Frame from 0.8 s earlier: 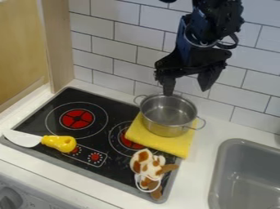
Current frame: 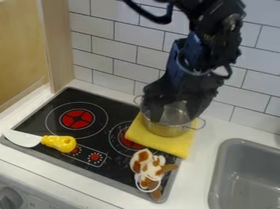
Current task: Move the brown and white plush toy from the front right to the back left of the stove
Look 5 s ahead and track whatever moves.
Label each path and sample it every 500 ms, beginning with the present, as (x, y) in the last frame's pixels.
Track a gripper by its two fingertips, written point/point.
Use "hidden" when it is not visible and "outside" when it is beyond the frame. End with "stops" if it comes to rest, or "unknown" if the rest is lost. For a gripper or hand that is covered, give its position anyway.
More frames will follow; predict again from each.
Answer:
brown and white plush toy: (150, 171) (150, 171) (150, 171) (150, 172) (148, 170) (131, 136) (116, 105) (103, 83) (92, 86) (90, 87) (89, 89)
black robot gripper: (155, 122)/(192, 119) (146, 151)/(184, 146) (136, 180)/(176, 174) (141, 192)/(167, 190) (141, 189)/(162, 187) (125, 155)/(146, 152) (110, 123)/(131, 118) (98, 98)/(116, 92) (88, 101)/(105, 95) (84, 103)/(105, 94) (80, 103)/(105, 93)

